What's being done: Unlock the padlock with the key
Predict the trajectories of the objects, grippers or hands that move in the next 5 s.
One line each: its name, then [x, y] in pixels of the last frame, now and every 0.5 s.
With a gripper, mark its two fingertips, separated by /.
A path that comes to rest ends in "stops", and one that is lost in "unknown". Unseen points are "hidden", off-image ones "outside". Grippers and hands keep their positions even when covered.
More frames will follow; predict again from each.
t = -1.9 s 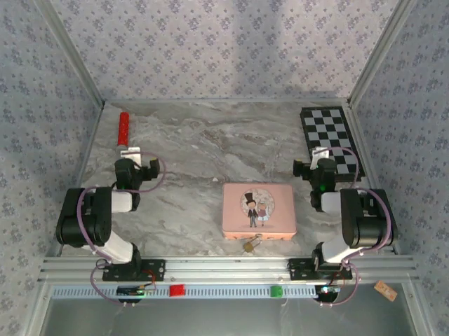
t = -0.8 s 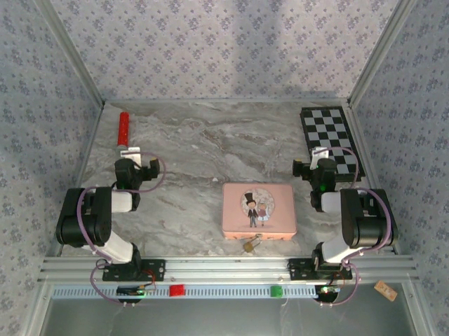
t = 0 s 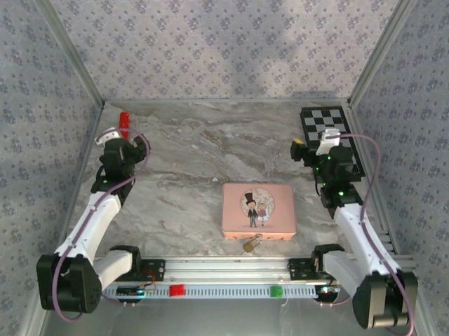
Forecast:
robot's left gripper: [115, 151]/[138, 139] [131, 192]/[150, 177] [146, 225]/[157, 216] [155, 226]/[163, 219] [159, 226]/[165, 222] [161, 225]/[164, 223] [163, 217]/[164, 217] [170, 198]/[171, 198] [220, 164]/[221, 164] [233, 165]/[233, 165] [233, 165]/[233, 165]
robot's right gripper: [297, 140]/[324, 140] [300, 156]/[321, 165] [277, 158]/[299, 162] [272, 158]/[295, 161] [270, 159]/[293, 161] [271, 158]/[294, 160] [272, 158]/[295, 160] [275, 156]/[298, 161] [281, 156]/[298, 171] [265, 163]/[273, 178] [251, 164]/[255, 174]

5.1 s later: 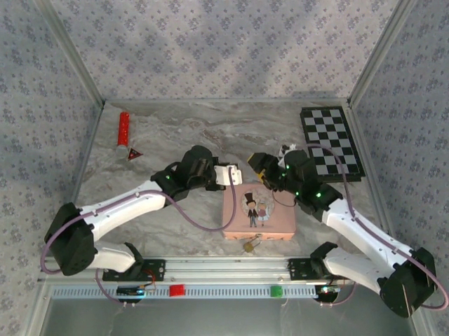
robot's left gripper: [233, 169]/[233, 169] [226, 174]/[226, 174] [222, 187]/[222, 188] [222, 191]/[222, 192] [221, 190]/[221, 191] [221, 191]/[221, 191] [220, 191]/[220, 191] [218, 154]/[220, 164] [228, 164]/[228, 169] [229, 170]/[228, 175] [231, 169]/[230, 173]
robot's right gripper: [249, 160]/[255, 169] [249, 177]/[259, 167] [235, 194]/[237, 178] [228, 196]/[229, 188] [228, 196]/[228, 189] [227, 194]/[227, 191] [227, 191]/[227, 191] [244, 176]/[244, 176] [242, 173]/[242, 173] stops

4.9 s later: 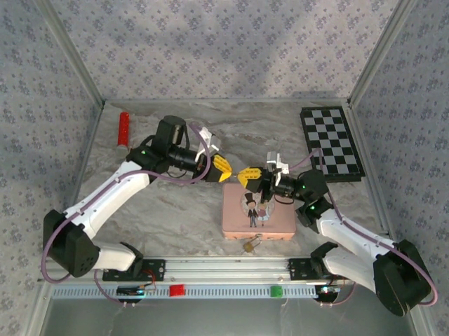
small silver key: [235, 175] [234, 172] [235, 171] [235, 172] [234, 173] [234, 176] [234, 179] [237, 183] [237, 186] stops
robot's left gripper: [231, 170]/[230, 174] [230, 167]/[230, 171] [230, 169]/[230, 173] [230, 170]/[230, 174] [230, 170]/[230, 174] [230, 171]/[230, 171] [235, 165]/[235, 166] [233, 181]/[233, 181] [234, 184]/[234, 184] stops
robot's right gripper: [239, 175]/[239, 175] [238, 172]/[238, 172] [239, 171]/[239, 171] [239, 171]/[239, 171] [238, 173]/[238, 172] [238, 172]/[238, 172] [253, 178]/[261, 165] [243, 193]/[246, 180] [238, 193]/[239, 184] [237, 191]/[238, 186] [237, 191]/[238, 187]

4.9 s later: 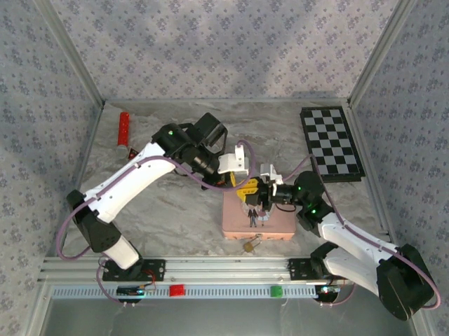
pink tin box: [259, 211] [259, 211] [259, 211] [259, 211] [259, 211] [259, 211] [259, 211] [238, 199] [214, 185] [203, 179] [205, 177]
brass padlock: [250, 245] [250, 245] [250, 245] [250, 245] [250, 245] [250, 245] [250, 245] [236, 232] [218, 218] [208, 212] [207, 210]
small silver key: [236, 189] [241, 183] [246, 178] hidden hidden hidden hidden hidden hidden [257, 186] hidden
robot's left gripper: [233, 186]/[233, 187] [232, 186]/[232, 186] [233, 181]/[233, 188] [198, 151]/[211, 160] [209, 187]/[229, 191] [220, 194]/[241, 196] [222, 195]/[241, 195] [207, 185]/[224, 182] [174, 171]/[191, 164] [150, 175]/[169, 166] [179, 211]/[195, 210]
robot's right gripper: [237, 191]/[237, 188] [237, 189]/[238, 188] [239, 184]/[239, 184] [264, 169]/[264, 169] [278, 174]/[278, 174] [278, 177]/[278, 177] [278, 175]/[278, 175] [277, 176]/[277, 176] [269, 182]/[269, 182] [258, 188]/[258, 188] [241, 194]/[242, 194]

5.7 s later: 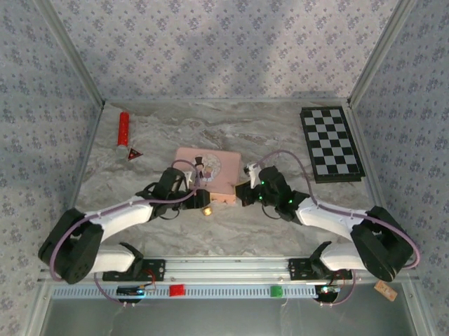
pink tin box: [207, 175] [209, 172] [212, 169] [213, 166] [214, 164] [214, 162] [214, 162] [215, 161] [218, 159] [220, 157] [221, 155]
brass padlock: [206, 209] [205, 205] [205, 201] [205, 198] [208, 196] [209, 195] [209, 195] [212, 194] [218, 190] [223, 187] [226, 184]
robot's left gripper: [195, 199]/[209, 198] [203, 190]/[218, 189] [202, 199]/[216, 199] [203, 202]/[215, 202] [204, 201]/[216, 200] [205, 198]/[219, 197] [209, 192]/[220, 192] [212, 189]/[218, 190] [215, 189]/[217, 189] [224, 184]/[225, 184] [228, 179]/[229, 178]
robot's right gripper: [235, 188]/[235, 188] [242, 173]/[242, 173] [234, 187]/[234, 187] [236, 188]/[236, 188] [237, 182]/[237, 182] [237, 182]/[237, 182] [238, 182]/[238, 182] [239, 182]/[239, 182] [241, 181]/[241, 181] [244, 177]/[244, 177] [246, 179]/[246, 179]

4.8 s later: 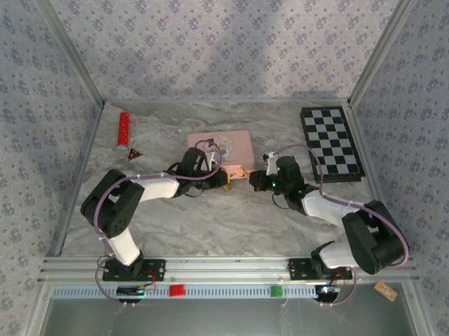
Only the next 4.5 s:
pink tin box: [222, 155] [220, 153] [219, 152] [219, 152] [219, 152] [217, 149] stops
small silver key: [247, 175] [243, 185] [241, 192] [241, 193] [240, 190] [235, 188] [234, 187] stops
robot's right gripper: [249, 175]/[249, 175] [244, 191]/[244, 191] [243, 196]/[243, 196] [243, 196]/[243, 196] [242, 194]/[242, 194] [239, 191]/[239, 191] [236, 190]/[236, 190] stops

